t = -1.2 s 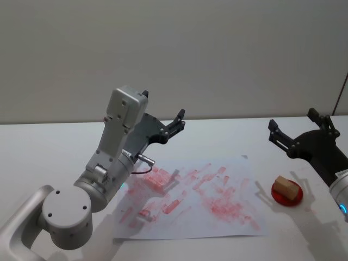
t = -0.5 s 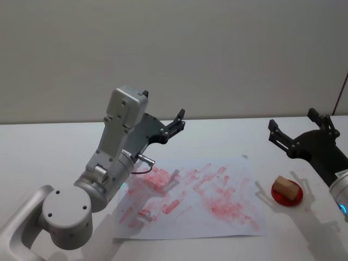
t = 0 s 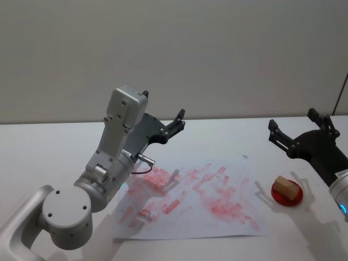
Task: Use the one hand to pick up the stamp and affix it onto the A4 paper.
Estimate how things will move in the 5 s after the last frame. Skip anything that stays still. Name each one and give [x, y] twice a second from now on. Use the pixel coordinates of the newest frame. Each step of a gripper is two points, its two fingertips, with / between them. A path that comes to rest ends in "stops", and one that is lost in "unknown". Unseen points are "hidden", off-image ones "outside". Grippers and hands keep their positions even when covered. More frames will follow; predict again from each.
wooden stamp: [287, 188] [287, 188] [287, 188] [287, 188] [287, 188] [287, 187] [288, 186] [288, 185] [283, 174] [277, 160] [258, 164]
robot's right gripper: [271, 125]/[308, 113] [271, 125]/[308, 114] [277, 144]/[314, 134] [286, 176]/[323, 166] [289, 188]/[325, 178] [282, 190]/[315, 178] [278, 190]/[304, 180] [283, 187]/[295, 183] [286, 185]/[293, 182] [278, 165]/[285, 162] [250, 162]/[257, 157]

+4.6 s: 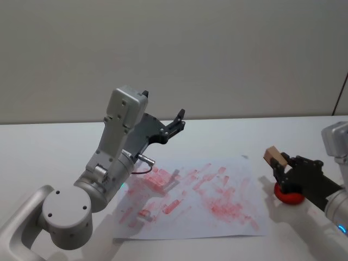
wooden stamp: [276, 158] [254, 166] [236, 175] [233, 185] [232, 185] [239, 168] [265, 167] [292, 166] [306, 169] [302, 178] [298, 186]
robot's right gripper: [274, 162]/[281, 159] [245, 164]/[252, 160] [235, 178]/[241, 174] [232, 189]/[238, 185] [230, 190]/[236, 186] [238, 171]/[244, 167] [272, 152]/[279, 149] [305, 164]/[313, 162] [302, 173]/[310, 171] [296, 181]/[304, 178] [287, 184]/[306, 179]

